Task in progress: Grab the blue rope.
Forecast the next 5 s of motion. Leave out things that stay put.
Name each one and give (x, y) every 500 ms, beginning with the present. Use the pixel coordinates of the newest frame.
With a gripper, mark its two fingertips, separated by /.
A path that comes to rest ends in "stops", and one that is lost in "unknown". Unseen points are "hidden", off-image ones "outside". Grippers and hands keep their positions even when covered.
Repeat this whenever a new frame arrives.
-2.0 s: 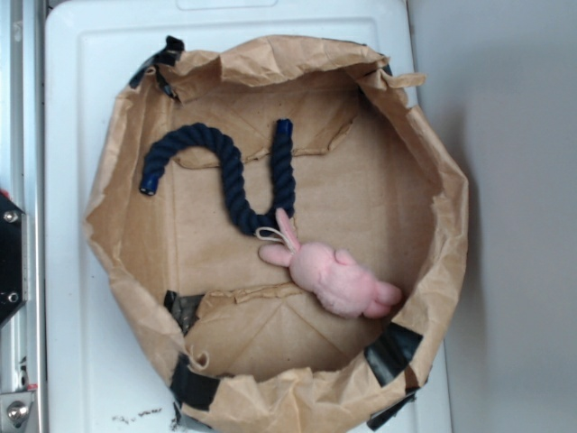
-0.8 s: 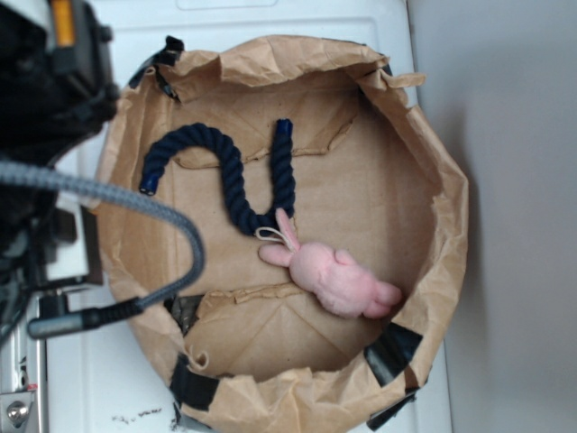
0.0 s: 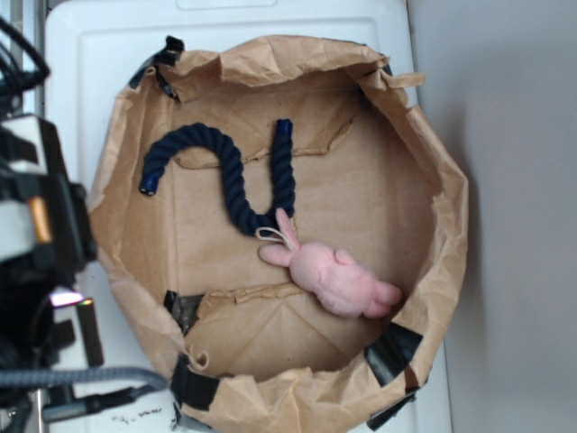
black robot gripper: (38, 212)/(52, 307) (113, 185)/(123, 278) (231, 142)/(240, 227) (272, 149)/(271, 230) (262, 158)/(258, 239) (264, 159)/(258, 239) (275, 162)/(258, 240) (256, 160)/(233, 238) (240, 178)/(215, 255) (263, 175)/(234, 253) (272, 174)/(242, 253)

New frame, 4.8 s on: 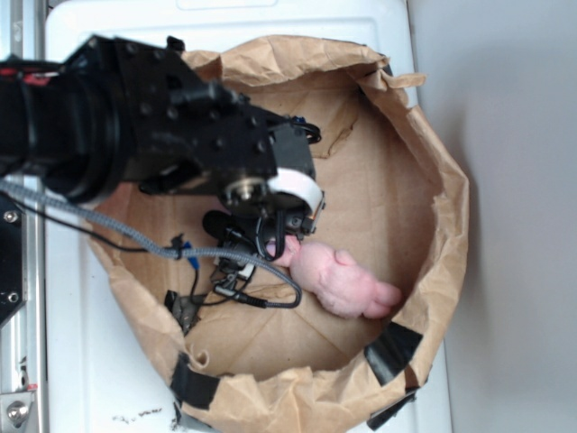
dark blue rope: (233, 174) (232, 175) (230, 179) (224, 193) (215, 199) (217, 198) (217, 198) (217, 198) (216, 200) (213, 201) (209, 201)
black robot gripper: (274, 171)/(245, 249) (269, 177)/(236, 258) (267, 181)/(233, 262) (261, 186)/(231, 262) (250, 187)/(225, 258) (256, 170)/(240, 229) (259, 167)/(242, 227) (255, 173)/(230, 240) (248, 183)/(211, 259) (244, 192)/(205, 267) (241, 200)/(207, 270)

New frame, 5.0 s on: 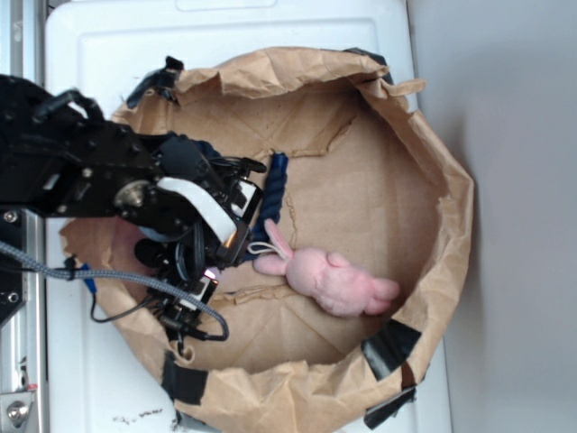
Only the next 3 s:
dark blue rope: (209, 201) (212, 202) (232, 206) (264, 205) (272, 192) (273, 177) (273, 169)
pink plush bunny: (331, 279) (331, 279) (337, 281) (349, 282) stops
black robot gripper: (241, 200)/(207, 270) (245, 200)/(210, 270) (267, 201)/(231, 271) (290, 206)/(268, 253) (293, 199)/(279, 236) (292, 189)/(280, 223) (291, 182)/(281, 215)

